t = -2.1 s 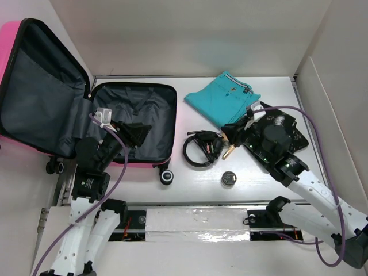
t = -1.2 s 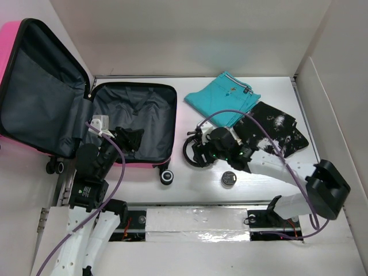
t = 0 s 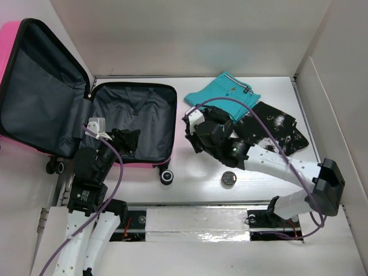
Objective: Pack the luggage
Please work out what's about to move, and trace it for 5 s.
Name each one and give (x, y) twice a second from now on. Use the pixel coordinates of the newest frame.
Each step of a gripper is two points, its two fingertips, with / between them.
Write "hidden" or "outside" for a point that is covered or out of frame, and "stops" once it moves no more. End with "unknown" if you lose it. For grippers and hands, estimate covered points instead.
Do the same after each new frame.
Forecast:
black headphones: (212, 123) (182, 114) (150, 127) stops
beige bottle with clear cap: hidden hidden (225, 136) (225, 136) hidden (216, 133) (165, 113) hidden hidden hidden hidden
robot's left gripper: (130, 128)/(138, 128) (117, 130)/(124, 128) (115, 130)/(122, 128) (117, 130)/(123, 128) (121, 130)/(126, 128) stops
robot's right gripper: (190, 137)/(191, 136) (146, 120)/(147, 119) (130, 141)/(137, 132) (171, 108)/(171, 108) (220, 134)/(232, 133) (220, 137)/(228, 136) (153, 117)/(165, 110) (200, 130)/(202, 130) (228, 143)/(239, 147) (221, 146)/(230, 148) (213, 145)/(217, 145)

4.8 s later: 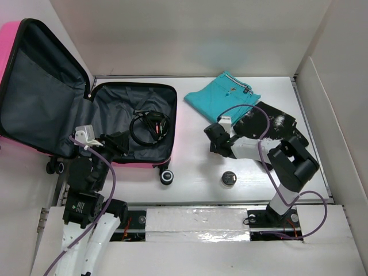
round black-lidded jar: (229, 179) (229, 179) (229, 179) (229, 179) (229, 179) (229, 179) hidden hidden hidden hidden (122, 147)
robot's left gripper: (121, 130)/(127, 129) (122, 130)/(128, 129) (121, 130)/(127, 129) (121, 130)/(127, 129) (121, 130)/(127, 129) (120, 132)/(126, 131) (119, 132)/(126, 131) (119, 132)/(125, 131) (120, 132)/(126, 131) (145, 126)/(145, 126) (220, 122)/(222, 123)
robot's right gripper: (215, 145)/(221, 146) (205, 143)/(209, 143) (154, 113)/(167, 108) (208, 148)/(224, 148) (222, 172)/(241, 173) (223, 178)/(240, 178) (210, 158)/(224, 157) (127, 126)/(139, 120) (150, 124)/(154, 122) (235, 120)/(235, 120) (271, 108)/(273, 108)

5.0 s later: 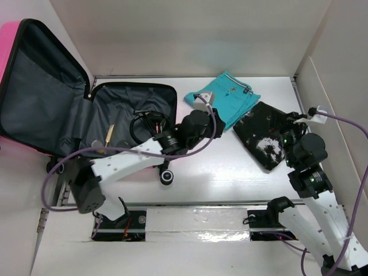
folded turquoise shorts: (223, 100) (223, 100) (223, 100) (224, 100) (226, 100) (204, 95) (167, 92) (146, 110) (138, 115) stops
robot's left gripper: (220, 122)/(222, 123) (198, 121)/(209, 115) (203, 119)/(212, 112) (204, 114)/(211, 107) (209, 110)/(209, 110) (208, 88)/(209, 88) (152, 71)/(152, 71) (116, 123)/(116, 123) (102, 125)/(109, 119) (198, 117)/(198, 117) (235, 140)/(245, 142)
robot's right gripper: (271, 108)/(273, 108) (266, 112)/(280, 116) (264, 114)/(278, 117) (264, 114)/(278, 117) (266, 115)/(280, 118) (266, 115)/(280, 118) (265, 115)/(279, 118) (265, 115)/(278, 118) (263, 115)/(276, 117) (276, 117)/(276, 117) (273, 117)/(284, 121)

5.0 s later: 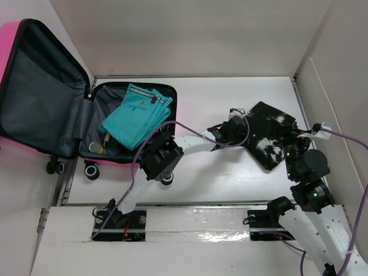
folded black-and-white garment: (270, 135) (263, 133) (233, 124) (228, 122) (231, 119) (199, 97) (131, 111) (126, 120) stops
robot's left gripper: (236, 140)/(246, 141) (236, 137)/(236, 137) (195, 120)/(205, 118) (200, 129)/(211, 127) (209, 123)/(210, 123) (203, 91)/(204, 91) (114, 113)/(114, 113) (103, 139)/(112, 129) (82, 126)/(82, 126) (42, 161)/(44, 148) (36, 156)/(38, 142)
robot's right gripper: (273, 117)/(284, 121) (267, 117)/(279, 120) (261, 117)/(273, 119) (260, 117)/(271, 119) (261, 117)/(272, 119) (262, 117)/(273, 119) (263, 117)/(275, 119) (262, 117)/(273, 119) (261, 119)/(261, 119) (248, 121)/(251, 121) (243, 123)/(245, 123)

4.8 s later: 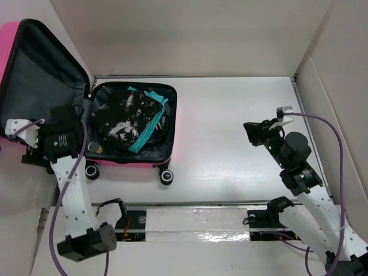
pink suitcase: (82, 105) (82, 105) (82, 104) (90, 103) (109, 109) (117, 115) (127, 118) (131, 119) (132, 119) (159, 123) (186, 126)
robot's left gripper: (34, 160)/(37, 141) (32, 151)/(34, 143) (29, 145)/(29, 145) (65, 128)/(65, 128) (128, 124)/(128, 124) (169, 141)/(179, 148) (160, 82)/(171, 86) (62, 96)/(68, 89) (54, 119)/(60, 113) (91, 126)/(97, 120) (132, 135)/(139, 131)
robot's right gripper: (244, 123)/(246, 122) (242, 123)/(245, 122) (243, 122)/(245, 122) (241, 123)/(243, 122) (237, 124)/(240, 123) (237, 124)/(241, 123) (240, 123)/(240, 123) (236, 124)/(236, 124) (235, 124)/(235, 124) (238, 123)/(241, 122) (250, 118)/(257, 120)

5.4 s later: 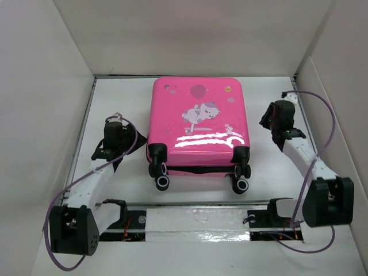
pink suitcase: (198, 127) (195, 127) (190, 126) (190, 126) (190, 126) (190, 126) (193, 125) (203, 122) (209, 118) stops
robot's left gripper: (139, 143)/(145, 140) (151, 147)/(156, 144) (179, 183)/(186, 182) (168, 125)/(178, 122) (122, 95)/(129, 89) (134, 117)/(140, 111) (135, 131)/(141, 125) (145, 147)/(151, 142) (164, 153)/(168, 150) (156, 150)/(162, 147) (161, 149)/(167, 145)
robot's right gripper: (263, 117)/(268, 119) (239, 107)/(243, 107) (203, 77)/(219, 76) (256, 104)/(256, 104) (254, 135)/(255, 135) (240, 135)/(241, 136) (236, 117)/(237, 117) (228, 81)/(233, 82) (239, 86)/(242, 86) (226, 160)/(229, 157) (211, 174)/(219, 169)

